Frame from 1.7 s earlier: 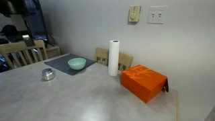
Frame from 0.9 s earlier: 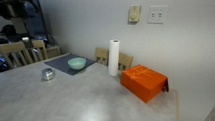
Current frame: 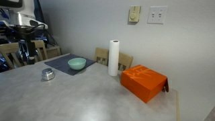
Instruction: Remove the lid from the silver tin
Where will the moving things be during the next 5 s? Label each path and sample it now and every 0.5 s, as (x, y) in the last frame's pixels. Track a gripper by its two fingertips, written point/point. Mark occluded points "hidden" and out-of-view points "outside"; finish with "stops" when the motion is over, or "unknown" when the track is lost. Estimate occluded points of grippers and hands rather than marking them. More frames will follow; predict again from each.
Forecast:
gripper: (32, 64)/(27, 61) (35, 63)/(25, 61) (42, 66)/(30, 63) (45, 69)/(32, 66) (47, 70)/(33, 68) (51, 70)/(37, 70) (53, 69)/(40, 70) (54, 69)/(41, 70) (55, 70)/(43, 71) stops

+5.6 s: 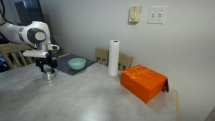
silver lid: (48, 71) (47, 70) (44, 67) (42, 64) (44, 63) (49, 66) (53, 73) (56, 75) (59, 77) (61, 79) (62, 81)
gripper: (54, 72)/(43, 71) (52, 72)/(45, 71) (51, 71)/(43, 71) (48, 65)/(41, 65) (49, 61)/(43, 61) (56, 67)/(49, 66) (59, 76)/(52, 75) (62, 77)/(55, 76) (65, 76)/(58, 75) (67, 80)/(60, 79) (67, 82)/(60, 81)

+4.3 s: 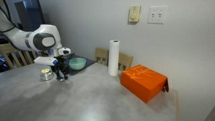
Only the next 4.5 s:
gripper: (66, 79)/(59, 77) (67, 82)/(60, 80) (67, 82)/(60, 81) (67, 82)/(60, 80) (67, 82)/(61, 80) (67, 83)/(61, 81) (68, 83)/(60, 81) (69, 84)/(60, 81) (68, 82)/(59, 79) (64, 74)/(55, 72)

